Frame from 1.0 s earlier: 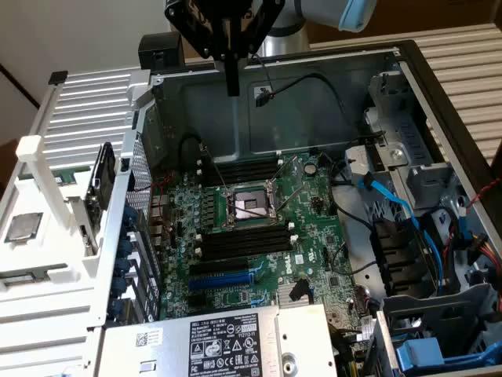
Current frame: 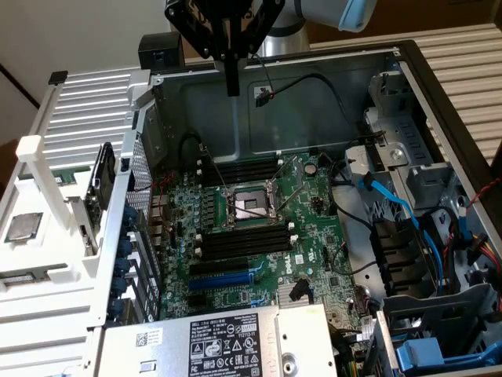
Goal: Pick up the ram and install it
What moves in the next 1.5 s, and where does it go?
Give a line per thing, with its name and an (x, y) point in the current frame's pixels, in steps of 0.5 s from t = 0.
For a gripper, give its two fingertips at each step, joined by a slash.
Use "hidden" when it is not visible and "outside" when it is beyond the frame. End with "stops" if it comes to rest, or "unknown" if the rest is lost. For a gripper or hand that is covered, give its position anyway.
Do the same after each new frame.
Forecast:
black robot gripper: (231, 96)/(237, 95) (228, 97)/(234, 96) (224, 99)/(230, 99) (212, 105)/(219, 104)

